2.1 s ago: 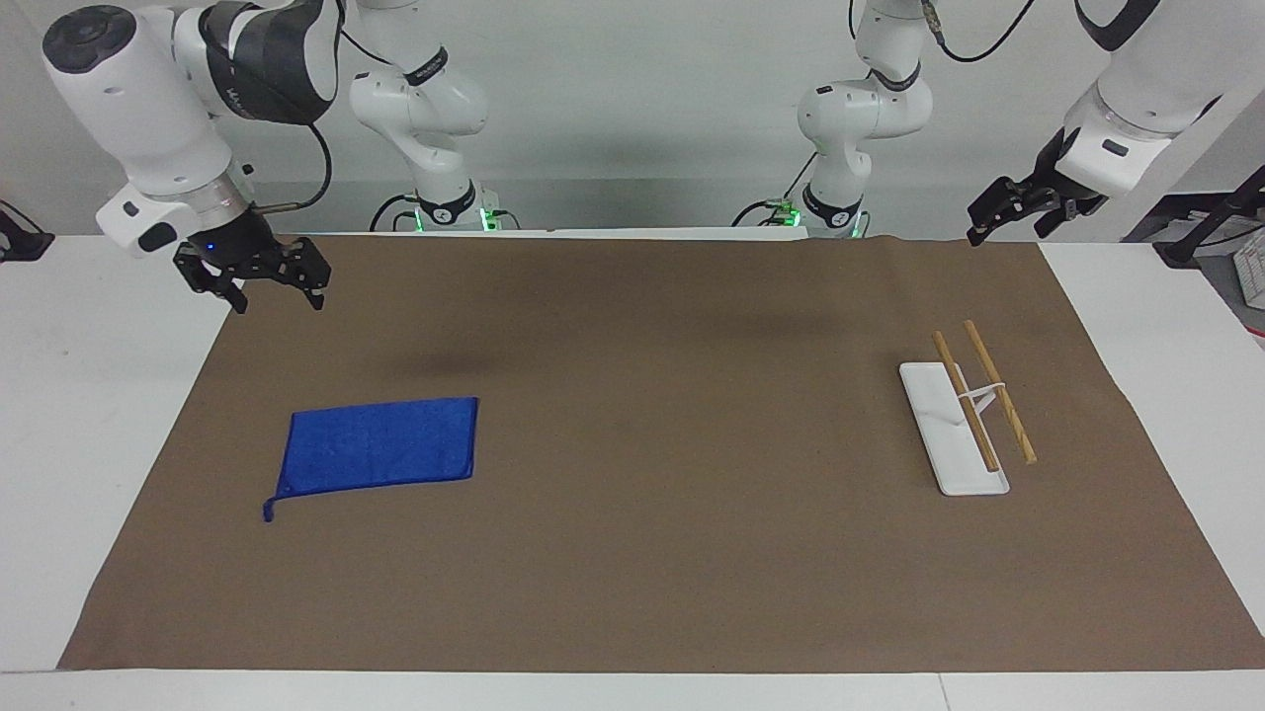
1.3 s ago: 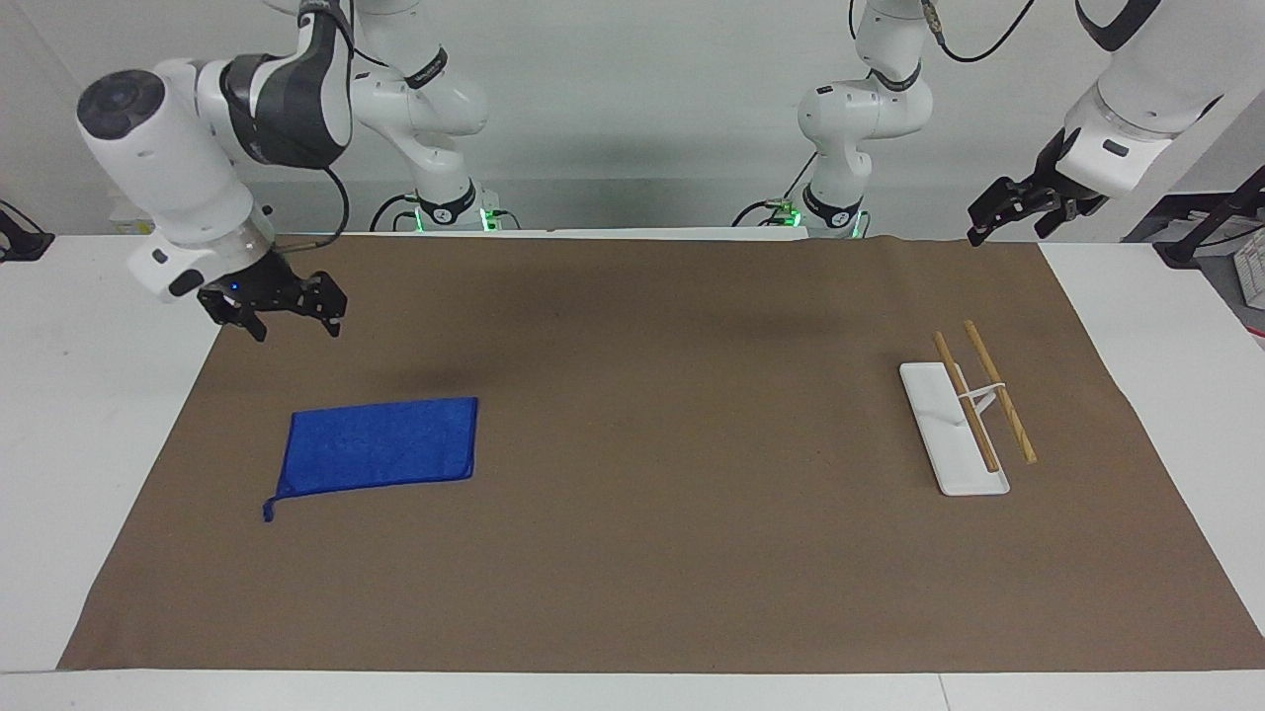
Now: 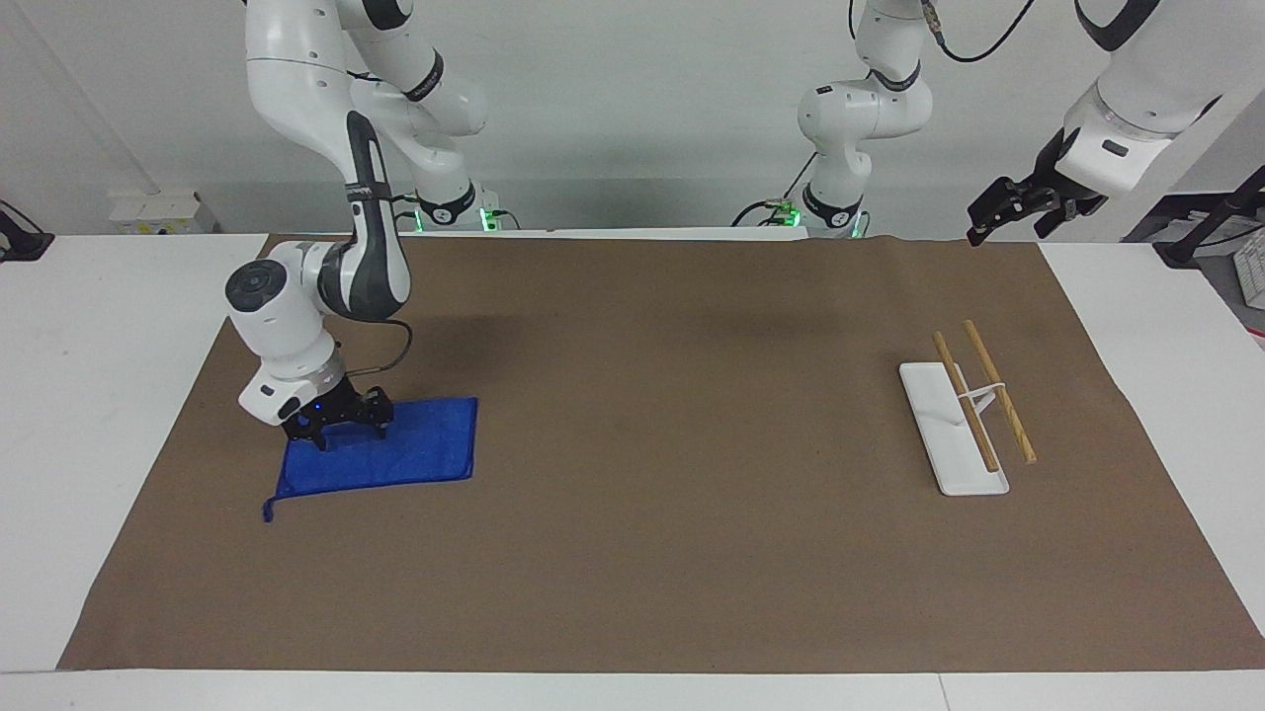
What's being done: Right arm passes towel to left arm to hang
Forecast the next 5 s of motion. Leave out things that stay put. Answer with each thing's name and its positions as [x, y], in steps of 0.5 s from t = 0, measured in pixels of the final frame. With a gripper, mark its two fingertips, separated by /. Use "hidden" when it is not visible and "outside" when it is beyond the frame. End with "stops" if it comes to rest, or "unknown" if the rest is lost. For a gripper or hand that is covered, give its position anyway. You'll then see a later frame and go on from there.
blue towel: [379, 444] [380, 444] [384, 442] [436, 427] [587, 372] [718, 349] [783, 323] [791, 314] stops
robot's left gripper: [976, 239]/[1039, 231] [976, 239]/[1039, 231] [976, 239]/[1039, 231] [976, 239]/[1039, 231] [976, 236]/[1039, 227] [961, 262]/[1001, 238] [934, 321]/[928, 278] [896, 336]/[869, 287] [848, 336]/[826, 291] [848, 345]/[825, 312] [836, 343]/[828, 331]
robot's right gripper: [327, 445]/[382, 434] [337, 445]/[379, 436] [359, 442]/[361, 441] [403, 410]/[406, 409] [574, 353]/[577, 354] [709, 331]/[711, 333] [771, 295]/[773, 296] stops

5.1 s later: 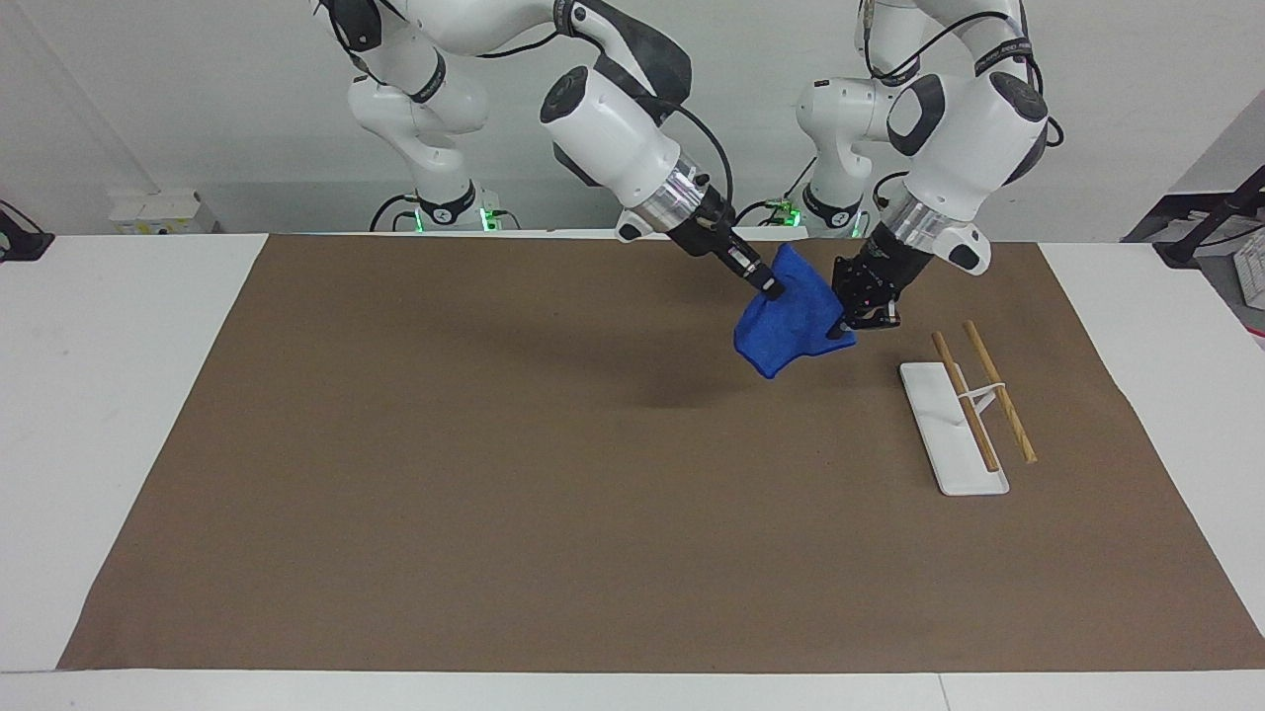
blue towel: [793, 316] [791, 320] [790, 343] [872, 382] [939, 383] [964, 385] [993, 392] [1003, 400] [995, 399] [976, 400] [967, 403]
robot's left gripper: [833, 338]/[831, 336] [832, 338]/[832, 337] [835, 340]/[834, 339] [920, 356]/[919, 355] [977, 363]/[976, 362] [1005, 367]/[1005, 366] [1052, 380]/[1052, 380] [1082, 380]/[1082, 380] [1057, 374]/[1057, 374] [1069, 367]/[1070, 364] [1081, 356]/[1101, 332]
robot's right gripper: [777, 293]/[778, 294] [776, 292]/[778, 294] [753, 282]/[783, 299] [601, 345]/[656, 351] [389, 345]/[453, 346] [262, 305]/[329, 306] [239, 295]/[311, 291] [233, 285]/[305, 281] stops

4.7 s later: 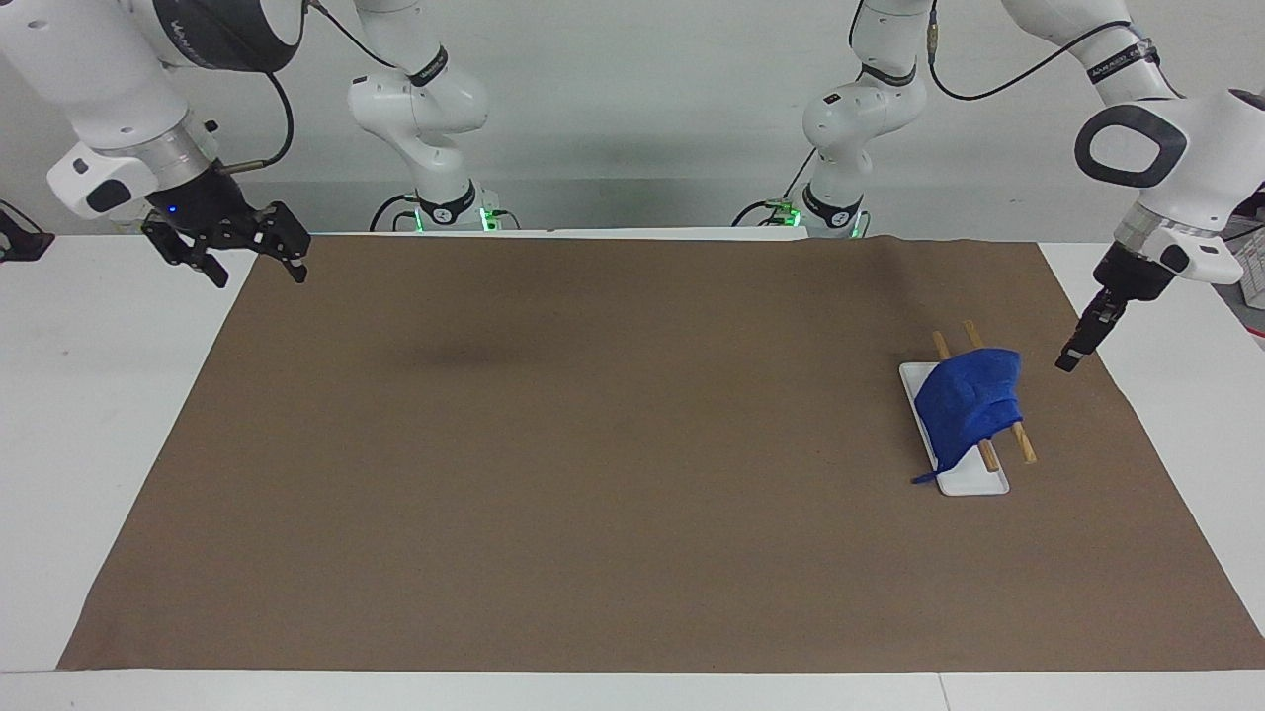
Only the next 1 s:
robot's left gripper: [1067, 367]/[1072, 356] [1088, 337]/[1116, 312] [992, 281]/[1047, 264]

